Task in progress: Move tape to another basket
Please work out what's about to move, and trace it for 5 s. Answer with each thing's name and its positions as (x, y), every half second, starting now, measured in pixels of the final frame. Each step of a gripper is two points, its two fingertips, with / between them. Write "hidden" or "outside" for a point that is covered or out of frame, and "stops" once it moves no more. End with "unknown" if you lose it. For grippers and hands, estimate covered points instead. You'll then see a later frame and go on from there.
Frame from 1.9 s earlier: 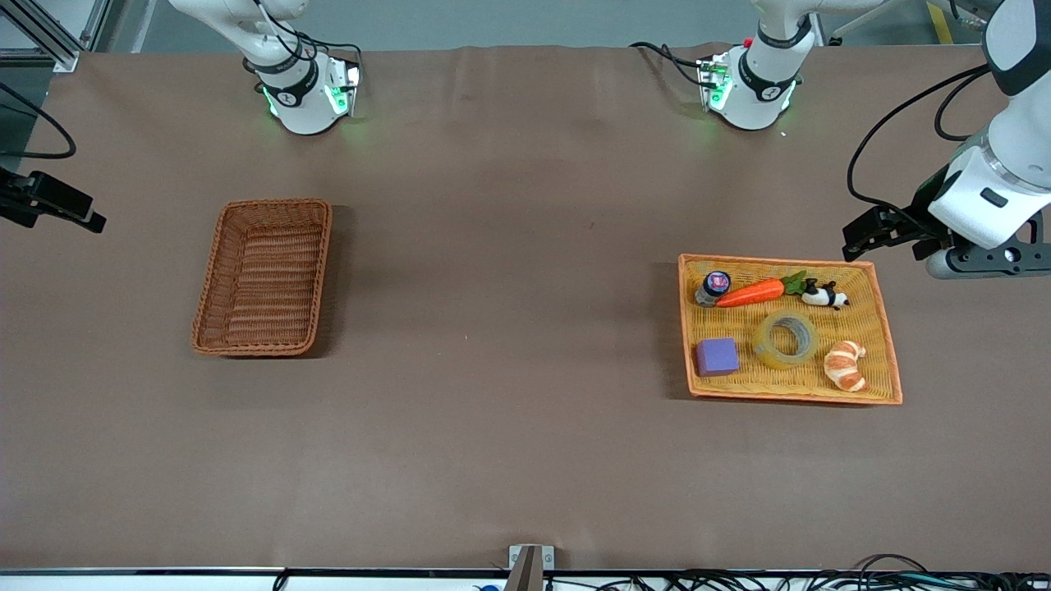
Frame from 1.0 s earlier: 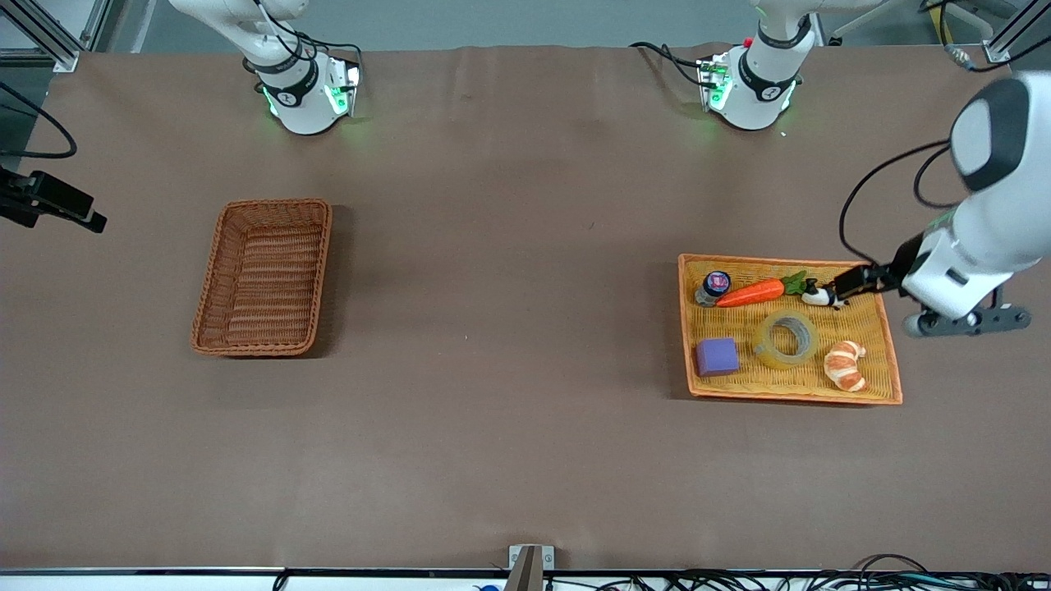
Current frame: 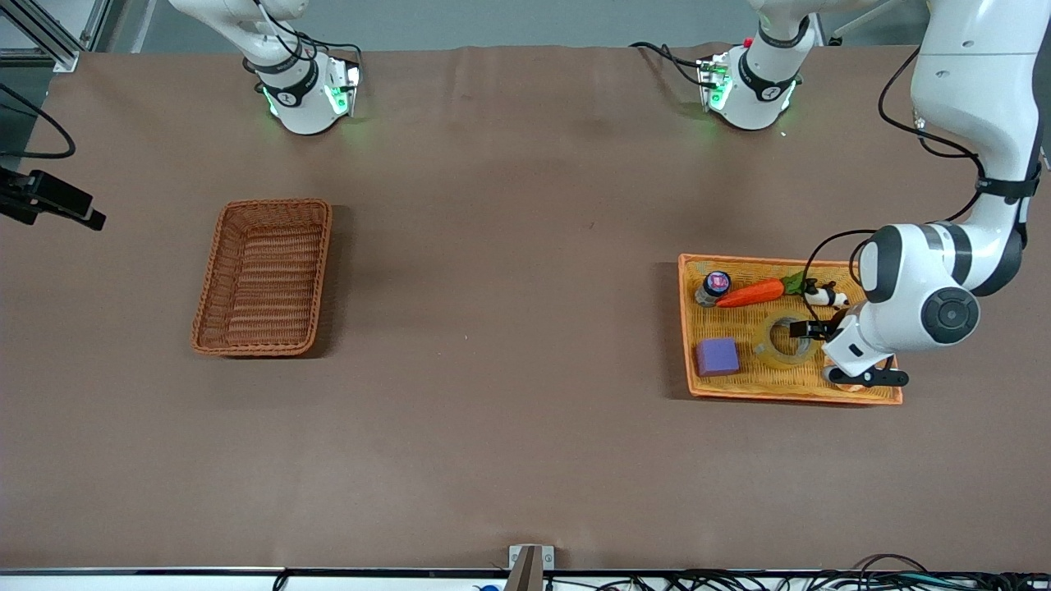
yellow tape roll: (785, 340) (787, 341) (788, 341) (792, 327) (665, 297) hidden hidden (475, 291) stops
robot's left gripper: (796, 333)/(841, 335) (790, 331)/(817, 332) (804, 341)/(814, 342) (809, 325)/(821, 327) (681, 305)/(693, 309) (552, 280)/(562, 284) (492, 291)/(502, 293) (490, 296)/(500, 298) (472, 296)/(504, 303) (585, 325)/(634, 327) (715, 320)/(772, 321)
robot's right gripper: (37, 218)/(100, 223) (41, 219)/(104, 223) (41, 219)/(104, 224) (40, 220)/(103, 224) (41, 225)/(103, 230) (45, 232)/(107, 238) (46, 243)/(106, 250) (61, 257)/(120, 264) (72, 266)/(130, 272) (195, 294)/(244, 300) (350, 301)/(394, 306)

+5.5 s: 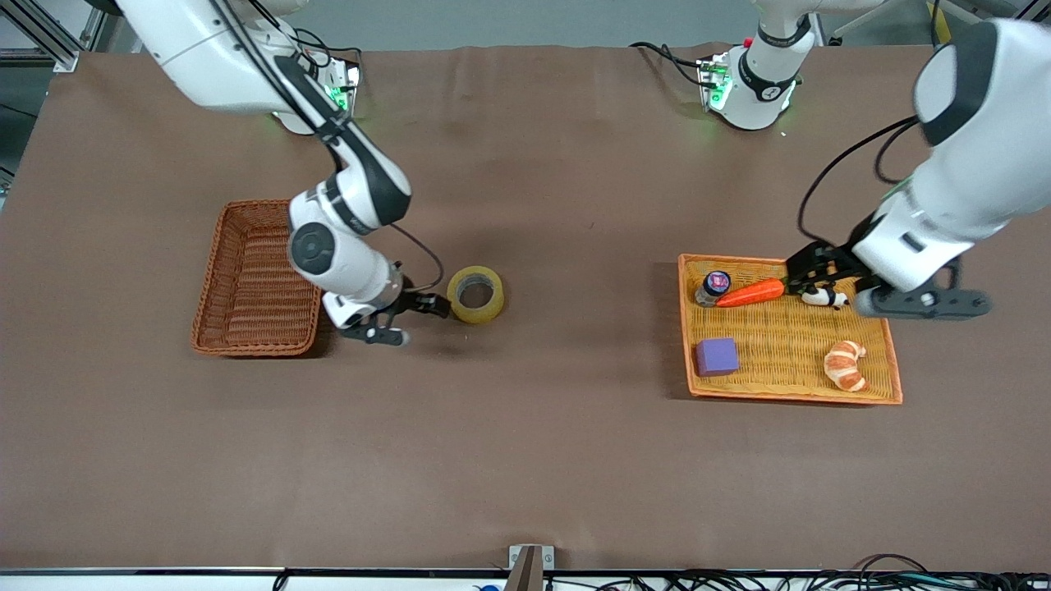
yellow tape roll: (475, 294) (475, 294) (475, 294) (471, 298) (397, 314) (344, 303) (304, 282) (265, 261) stops
robot's left gripper: (794, 288)/(856, 290) (829, 249)/(891, 251) (826, 242)/(888, 242) (833, 247)/(895, 246) (830, 254)/(891, 253) (832, 254)/(894, 253) (833, 253)/(895, 252) stops
robot's right gripper: (404, 308)/(444, 313) (427, 295)/(469, 295) (434, 299)/(470, 298) (449, 299)/(459, 300) (381, 316)/(392, 318) (212, 312)/(224, 311) (207, 273)/(217, 272) (233, 266)/(243, 264) (237, 266)/(255, 264) (177, 291)/(225, 285) (76, 270)/(137, 265)

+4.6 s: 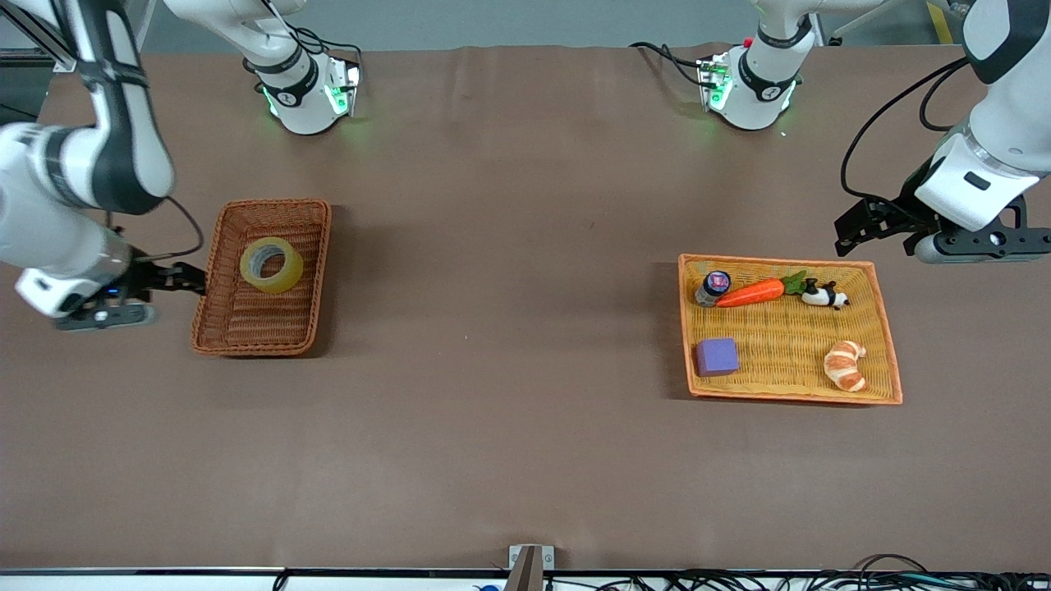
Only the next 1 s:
robot's right gripper: (148, 296)/(200, 290) (56, 247)/(119, 245) (22, 197)/(91, 197)

